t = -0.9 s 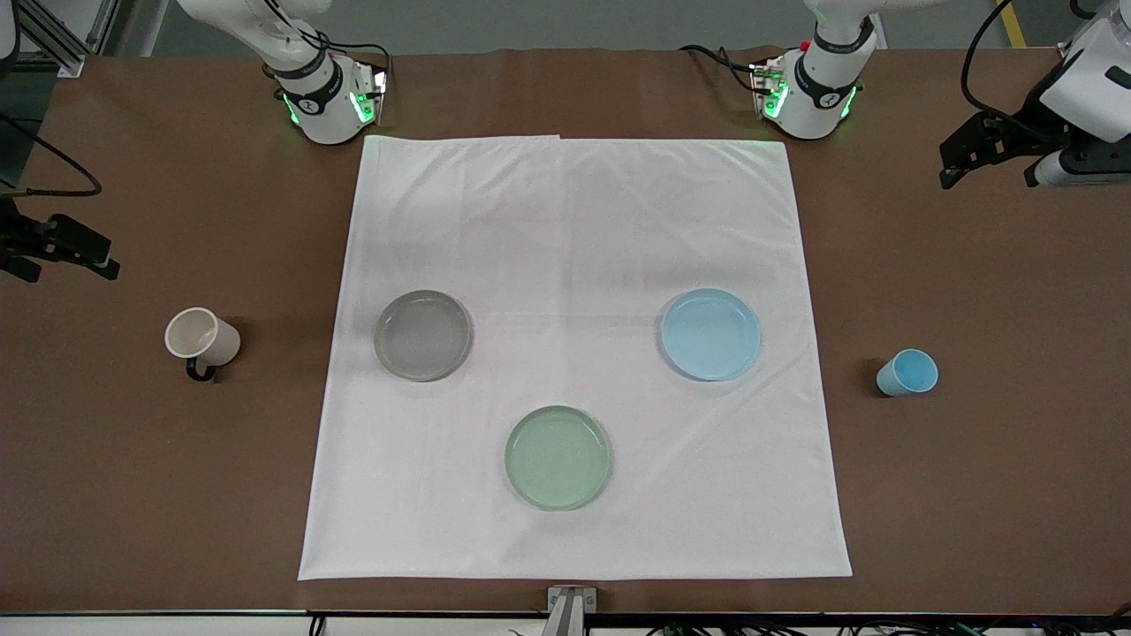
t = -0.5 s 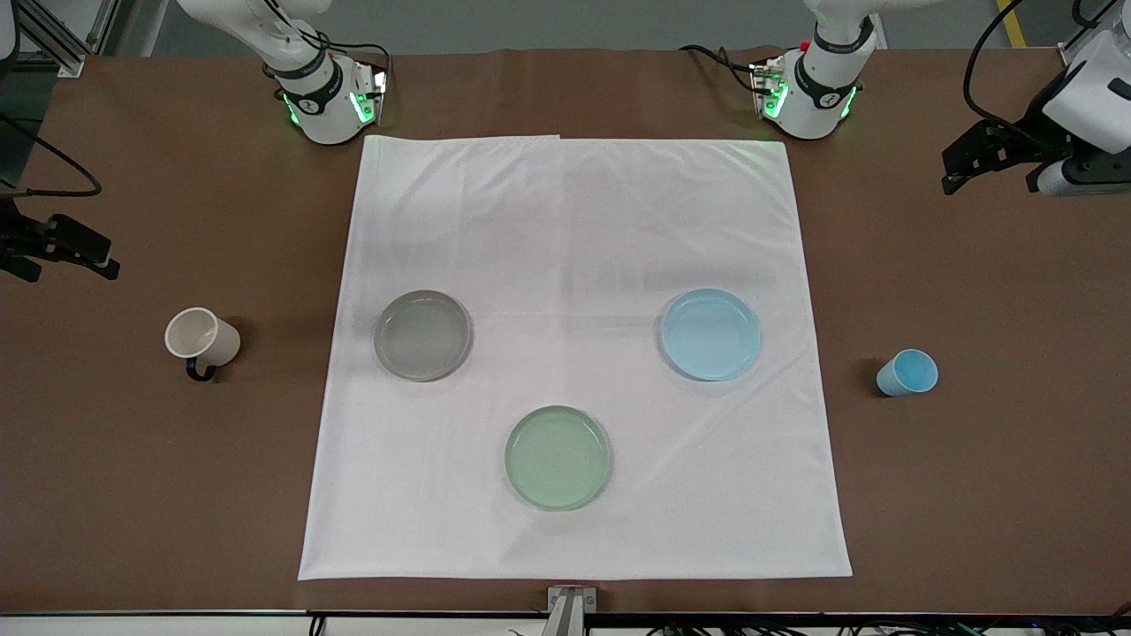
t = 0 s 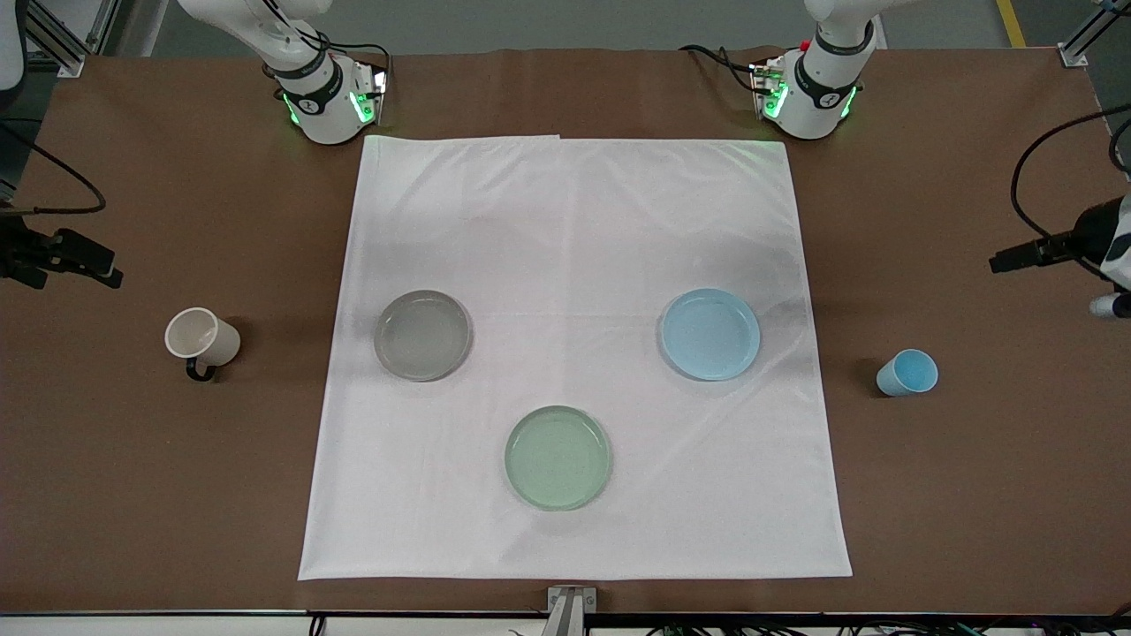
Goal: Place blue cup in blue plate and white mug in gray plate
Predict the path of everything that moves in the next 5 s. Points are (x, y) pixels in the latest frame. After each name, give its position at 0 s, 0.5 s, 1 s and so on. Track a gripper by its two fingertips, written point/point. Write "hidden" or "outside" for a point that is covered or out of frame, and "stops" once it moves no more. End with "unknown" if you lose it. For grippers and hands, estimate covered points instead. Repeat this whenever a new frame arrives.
blue cup: (907, 373) (907, 373) (907, 373) (907, 371) (875, 367) (782, 342) (713, 320) stops
white mug with black handle: (201, 341) (201, 341) (201, 341) (201, 341) (201, 341) (201, 341) (201, 340) (212, 335) (313, 316) (401, 322) (410, 326)
robot's left gripper: (995, 267)/(1056, 255) (950, 335)/(995, 329) (927, 354)/(959, 351) (921, 363)/(935, 361) (894, 367)/(896, 367) (796, 339)/(798, 338) (726, 316)/(728, 315) (722, 321)/(741, 313) (831, 343)/(885, 318) (936, 302)/(1009, 286) (993, 216)/(1075, 208)
robot's right gripper: (48, 283)/(118, 283) (86, 351)/(145, 349) (145, 374)/(194, 370) (168, 382)/(208, 376) (182, 376)/(213, 371) (191, 375)/(207, 373) (195, 376)/(205, 375) (198, 376)/(208, 374) (314, 357)/(325, 357) (396, 357)/(406, 358) (399, 365)/(409, 366)

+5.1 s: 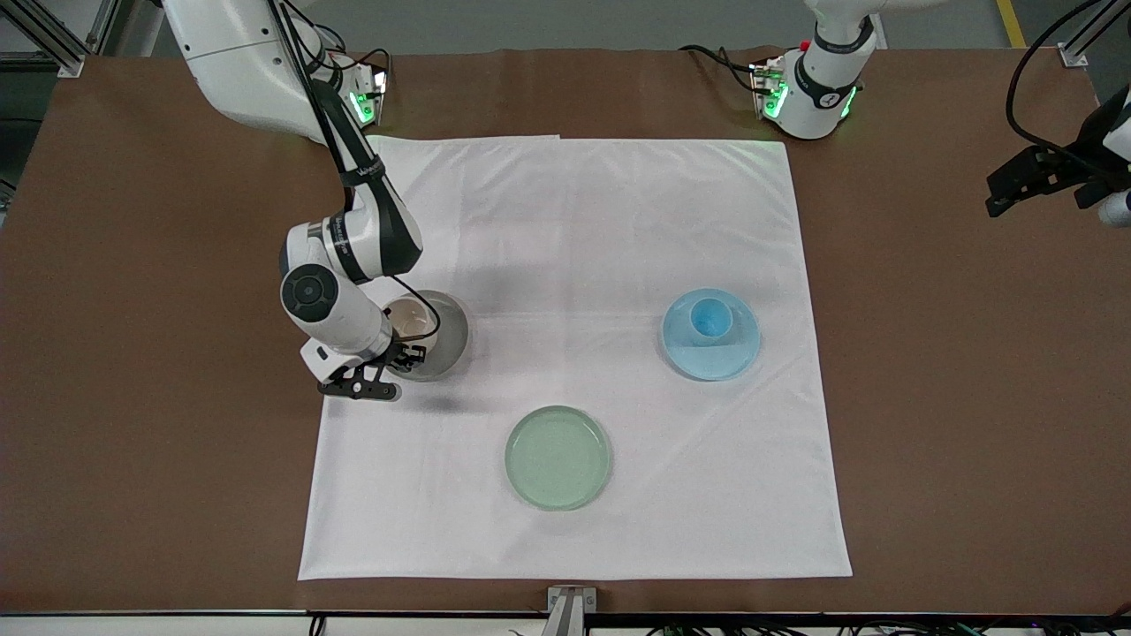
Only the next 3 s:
robot's left gripper: (993, 211)/(1074, 203) (985, 197)/(1065, 190) (984, 197)/(1064, 191) (984, 196)/(1064, 190) (972, 188)/(1052, 184) (952, 185)/(1030, 184) (955, 185)/(1034, 184)
robot's right gripper: (399, 365)/(409, 366) (399, 365)/(411, 366) (346, 319)/(393, 324) (214, 239)/(273, 244) (92, 251)/(156, 251) (55, 254)/(127, 253) (48, 260)/(121, 260)

